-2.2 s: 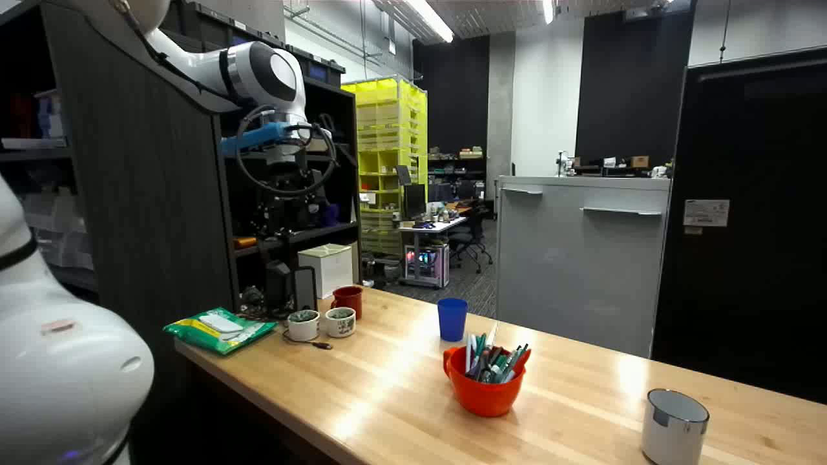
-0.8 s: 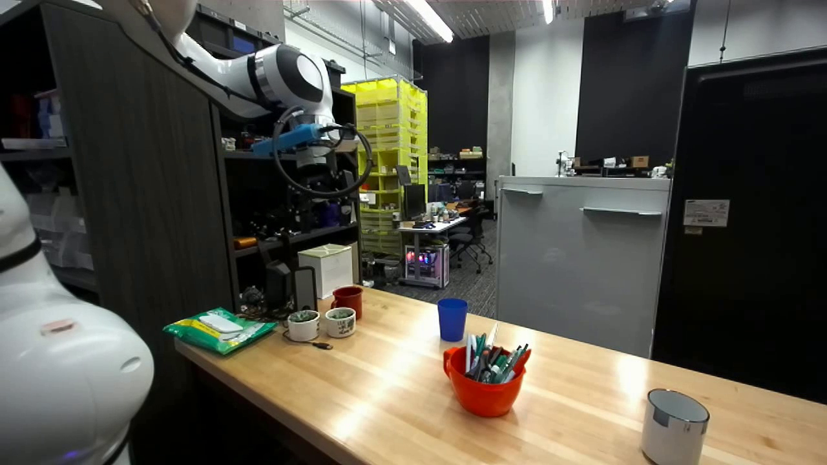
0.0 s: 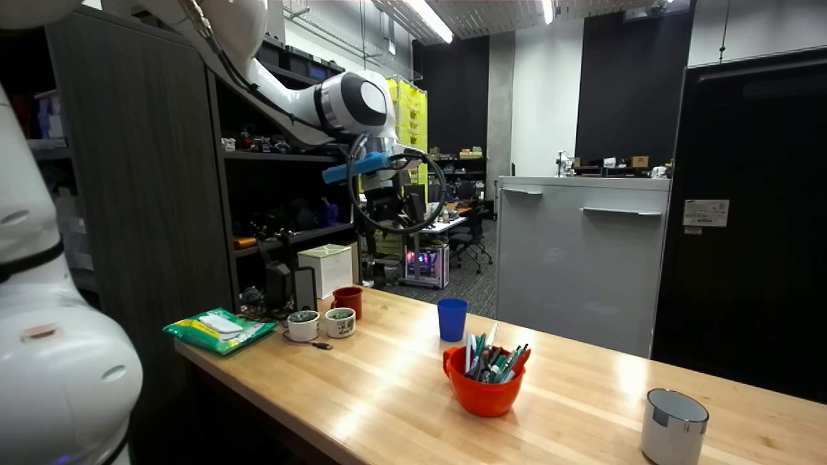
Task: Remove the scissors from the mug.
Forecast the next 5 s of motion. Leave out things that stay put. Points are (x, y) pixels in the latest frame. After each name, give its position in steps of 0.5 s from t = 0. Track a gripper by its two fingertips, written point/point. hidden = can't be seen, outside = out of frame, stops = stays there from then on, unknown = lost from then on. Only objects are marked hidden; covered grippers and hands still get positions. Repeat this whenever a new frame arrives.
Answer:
gripper: (411, 252)/(375, 256) (422, 262)/(386, 265) (424, 266)/(389, 269) (448, 274)/(413, 276) (478, 287)/(444, 288) (494, 298)/(460, 299) (505, 308)/(471, 309) (506, 306)/(471, 307) (516, 315)/(480, 313) (515, 330)/(478, 325) (506, 334)/(471, 329)

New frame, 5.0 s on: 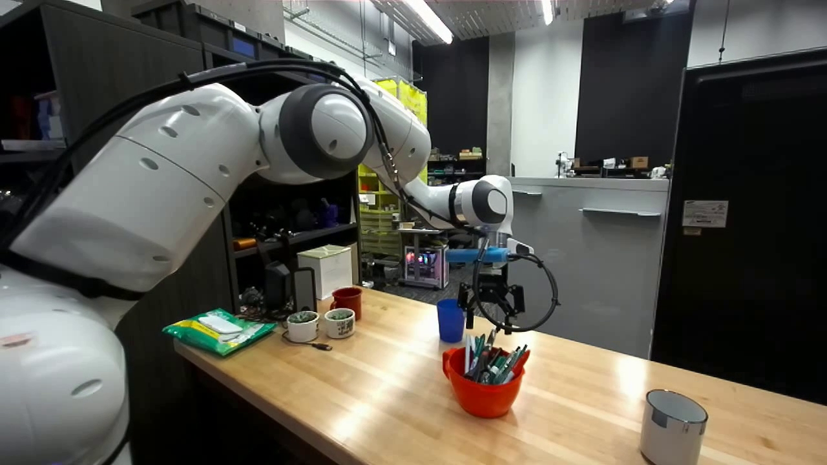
black-handled scissors: (482, 368) (482, 368) (483, 368) (484, 361) (486, 349) (486, 335) (481, 310) (501, 307) (528, 332) (541, 354) (551, 376)
gripper: (506, 334)/(471, 329) (507, 340)/(474, 335) (501, 343)/(489, 341) (505, 339)/(500, 338) (510, 330)/(505, 330) (507, 305)/(503, 305) (499, 282)/(494, 283) (520, 278)/(515, 280) (549, 301)/(544, 303) (560, 323)/(555, 324) (575, 347)/(569, 348)

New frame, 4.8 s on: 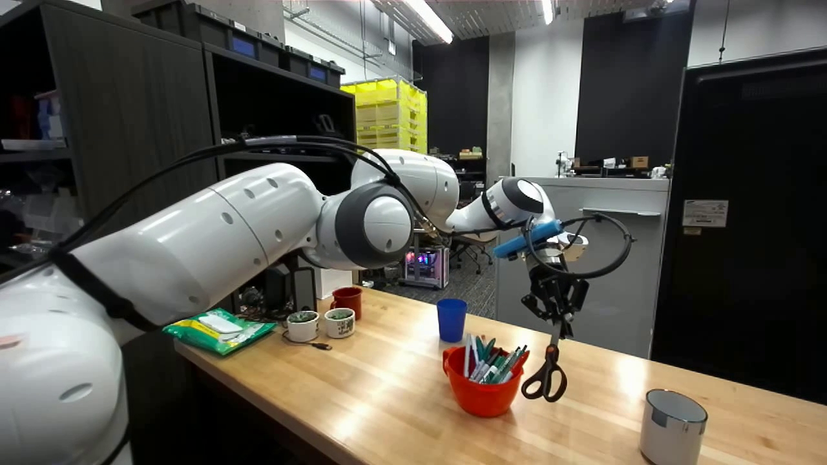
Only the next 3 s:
black-handled scissors: (548, 367) (555, 390) (562, 413) (570, 436) (574, 439) stops
gripper: (569, 337)/(563, 338) (580, 357)/(574, 358) (575, 373)/(569, 373) (590, 382)/(569, 383) (605, 349)/(562, 356) (588, 295)/(545, 306) (558, 275)/(517, 282)

